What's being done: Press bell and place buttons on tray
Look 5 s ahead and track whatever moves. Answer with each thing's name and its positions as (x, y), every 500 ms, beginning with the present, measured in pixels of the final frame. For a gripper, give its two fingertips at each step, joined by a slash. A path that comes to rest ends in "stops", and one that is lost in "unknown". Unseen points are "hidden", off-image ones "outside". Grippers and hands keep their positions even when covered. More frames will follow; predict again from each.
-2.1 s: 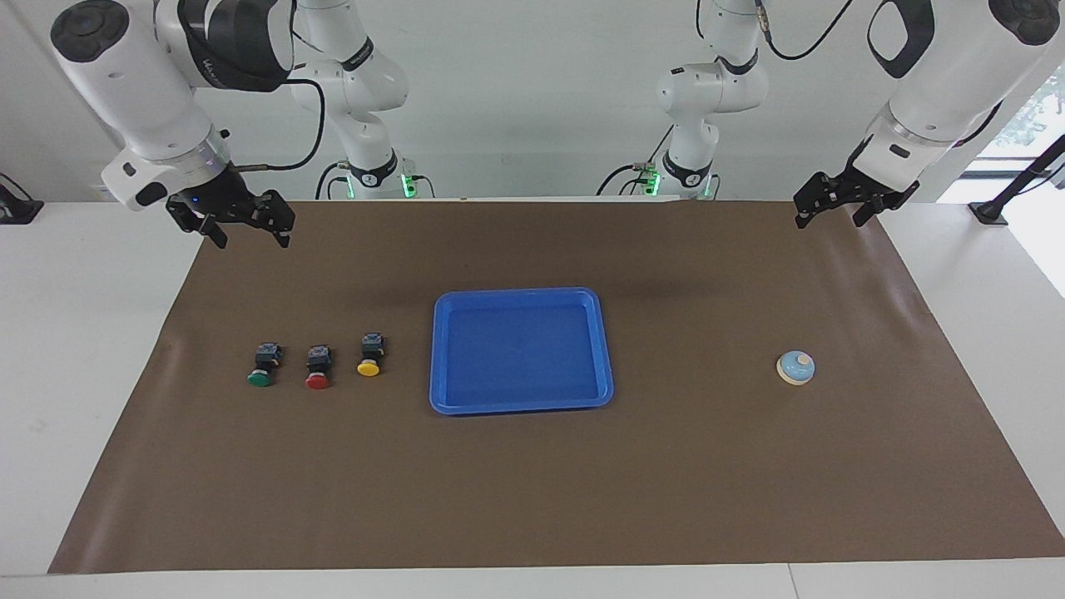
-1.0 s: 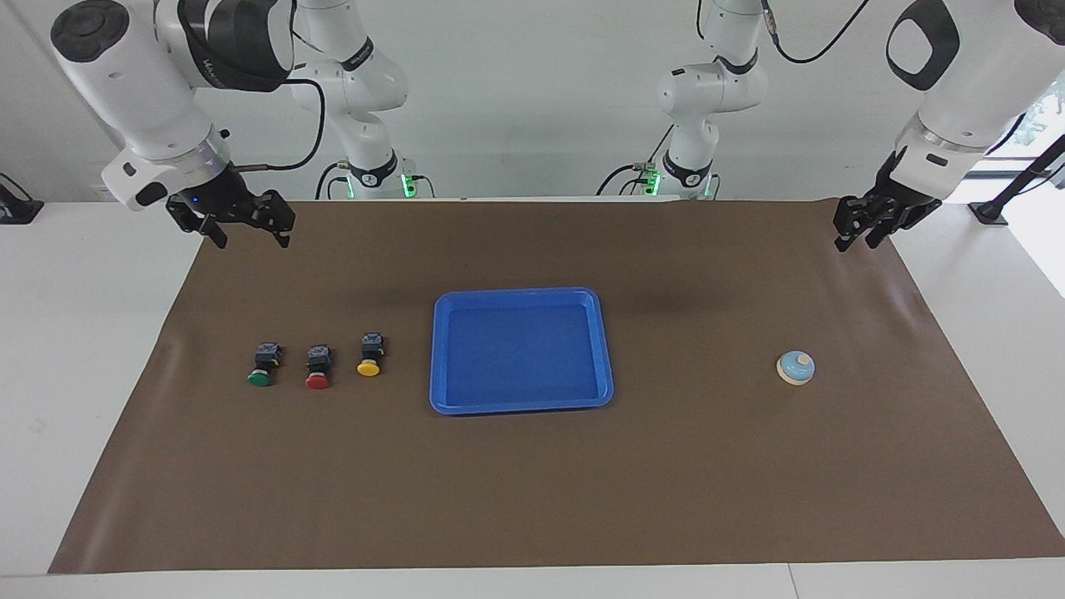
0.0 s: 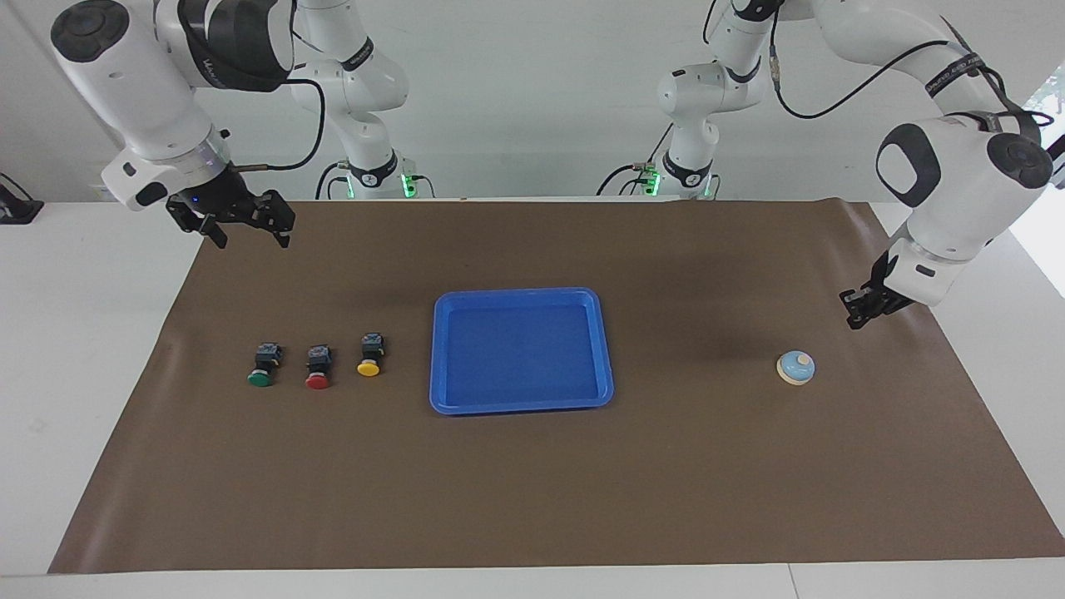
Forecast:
robot's left gripper: (860, 331)/(861, 331) (850, 350)/(851, 350) (832, 361)/(832, 361) (820, 363)/(820, 363) (849, 327)/(857, 326) (825, 239)/(877, 235) (816, 196)/(873, 193) (815, 201)/(873, 198) (810, 211)/(867, 209) stops
robot's right gripper: (224, 242)/(282, 242) (224, 242)/(282, 242) (224, 242)/(282, 242) (224, 242)/(282, 242) (224, 242)/(282, 242) (224, 242)/(282, 242) (224, 242)/(282, 242) (224, 242)/(282, 242) (224, 242)/(282, 242) (216, 241)/(274, 241) (206, 293)/(262, 294)

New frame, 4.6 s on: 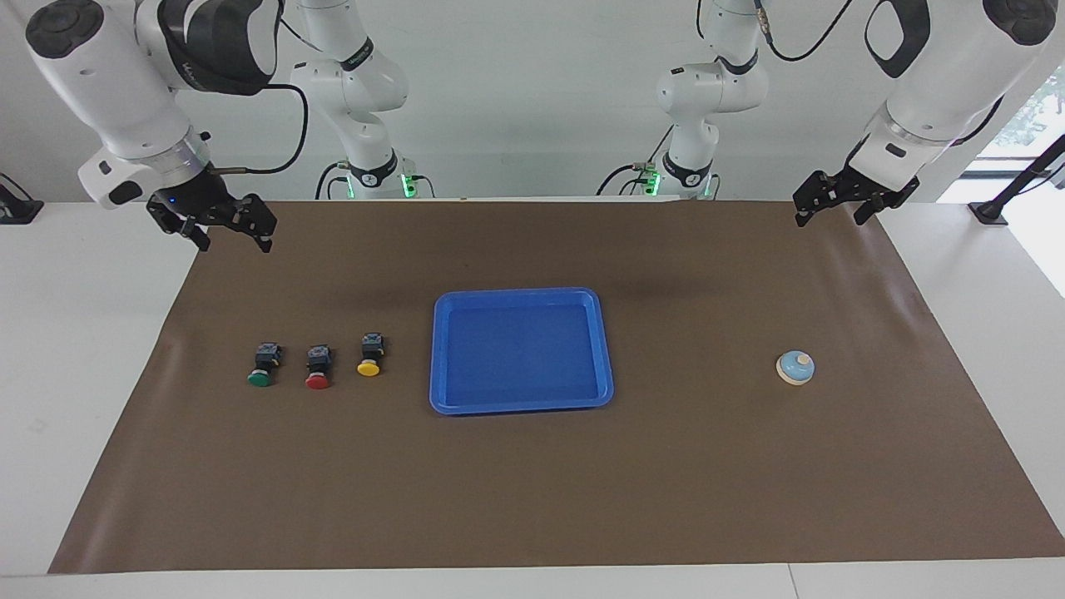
green push button: (265, 364) (265, 364) (265, 364) (265, 364) (266, 364) (268, 361) (410, 341) (475, 341) (471, 343) (462, 347) (461, 348)
robot's right gripper: (207, 245)/(265, 247) (199, 320)/(255, 322) (200, 364)/(253, 365) (231, 361)/(279, 361) (248, 367)/(286, 368) (272, 362)/(292, 362) (441, 338)/(461, 341) (473, 348)/(491, 351) (465, 351)/(483, 346) (429, 342)/(470, 336) (310, 347)/(359, 344)

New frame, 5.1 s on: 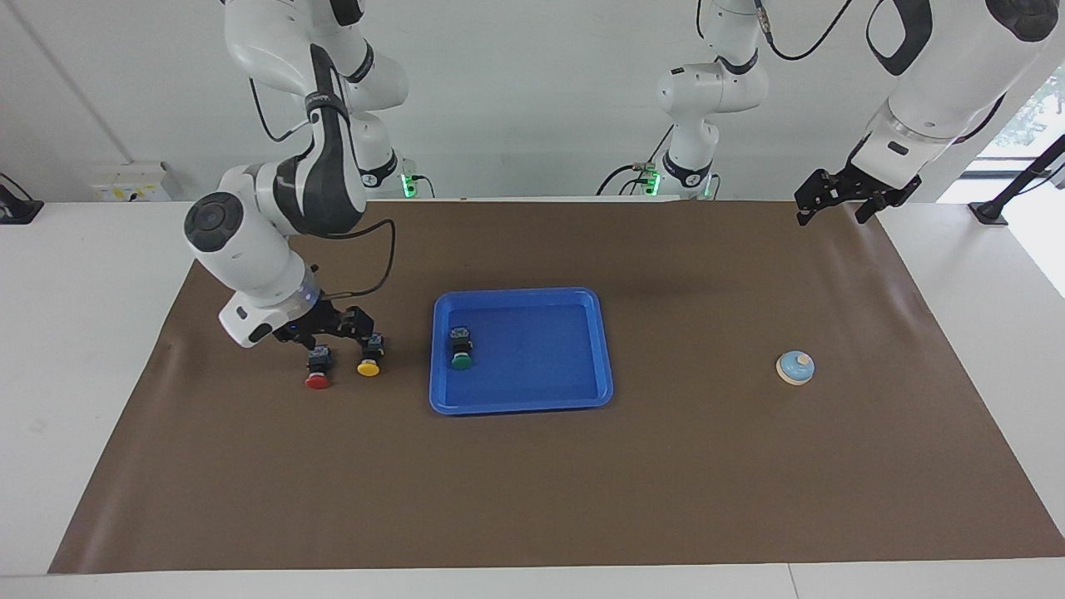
red push button: (318, 368) (318, 368) (318, 368) (316, 369) (388, 351) (455, 340) (490, 339) (499, 352) stops
robot's right gripper: (298, 352)/(347, 349) (287, 360)/(333, 356) (298, 364)/(337, 361) (310, 366)/(329, 364) (377, 347)/(398, 347) (449, 334)/(469, 336) (491, 344)/(511, 346) (495, 351)/(514, 353) (486, 349)/(518, 352) (419, 348)/(466, 352) (357, 356)/(404, 356)

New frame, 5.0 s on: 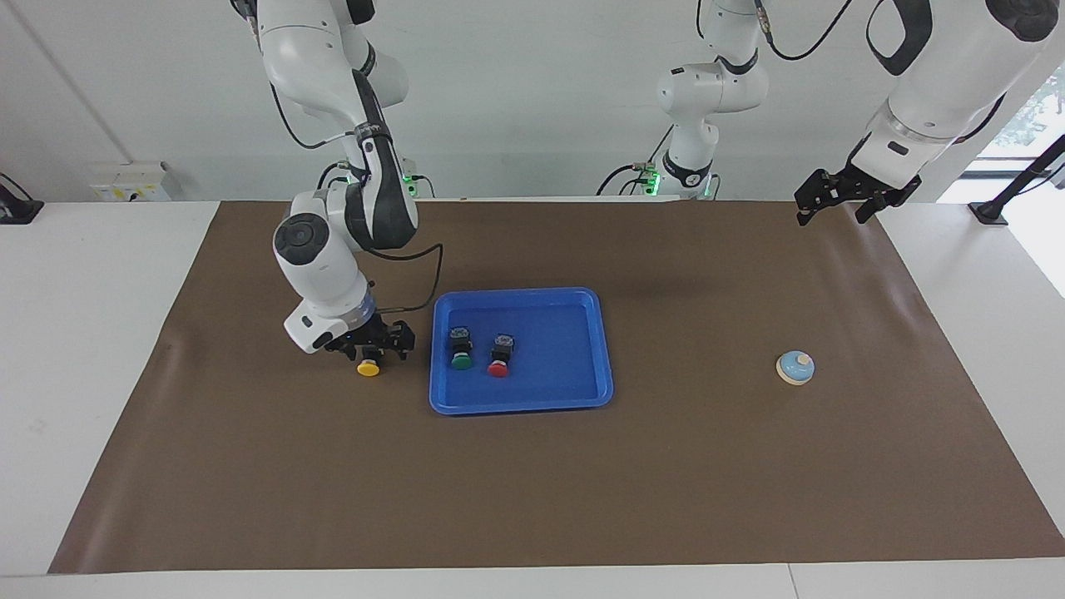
yellow push button: (371, 354) (371, 354) (371, 354) (371, 354) (371, 354) (371, 354) (371, 354) (374, 354) (377, 355) (382, 356) (434, 356)
robot's right gripper: (355, 357)/(402, 356) (346, 358)/(391, 361) (350, 358)/(394, 360) (353, 361)/(398, 362) (353, 364)/(398, 365) (353, 367)/(398, 368) (353, 366)/(397, 367) (356, 361)/(399, 363) (371, 363)/(386, 364) (366, 364)/(383, 364) (470, 356)/(487, 358)

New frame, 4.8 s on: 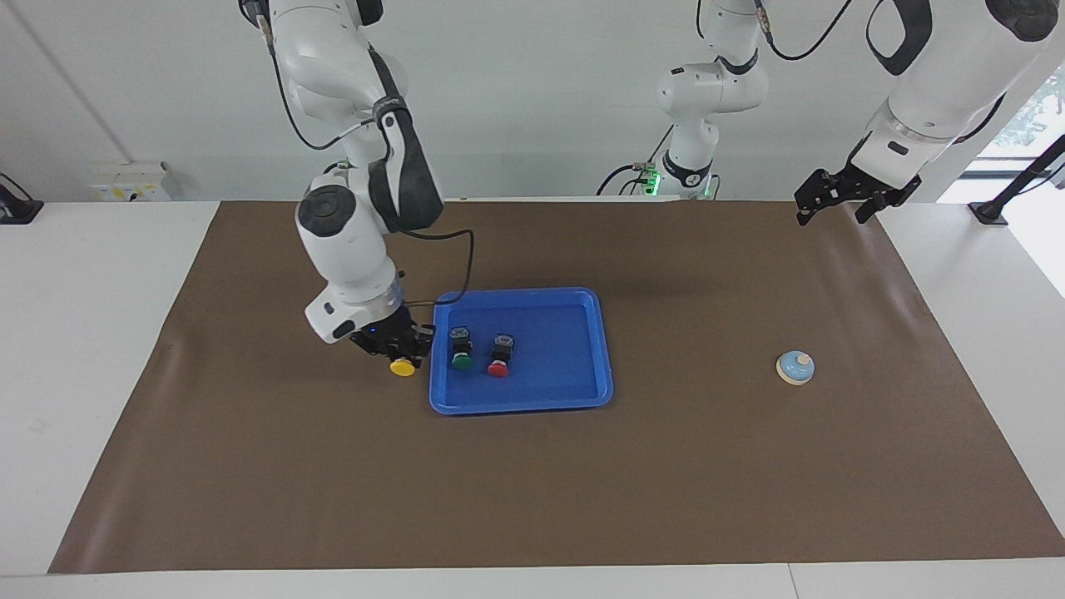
yellow push button: (404, 354) (500, 360) (542, 366) stops
robot's right gripper: (430, 358)/(447, 360) (527, 368)/(544, 370) (529, 372)/(550, 375) (491, 370)/(540, 378) (371, 332)/(429, 335) (288, 274)/(349, 273) (277, 256)/(335, 255) (260, 256)/(320, 252) (254, 244)/(315, 240) (250, 243)/(311, 240) (245, 242)/(305, 240)

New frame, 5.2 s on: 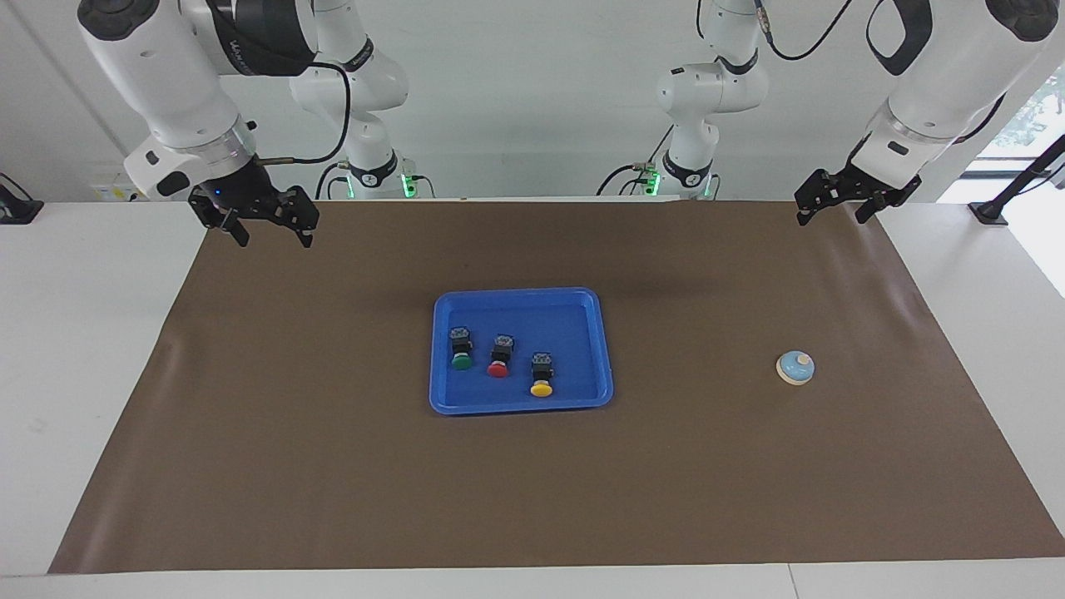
robot's left gripper: (810, 215)/(866, 212) (810, 215)/(866, 212) (810, 215)/(866, 212) (810, 215)/(866, 212) (815, 220)/(870, 214) (829, 271)/(840, 270) (827, 338)/(828, 338) (823, 348)/(824, 348) (814, 360)/(814, 360) (826, 344)/(827, 344) (836, 277)/(875, 273)

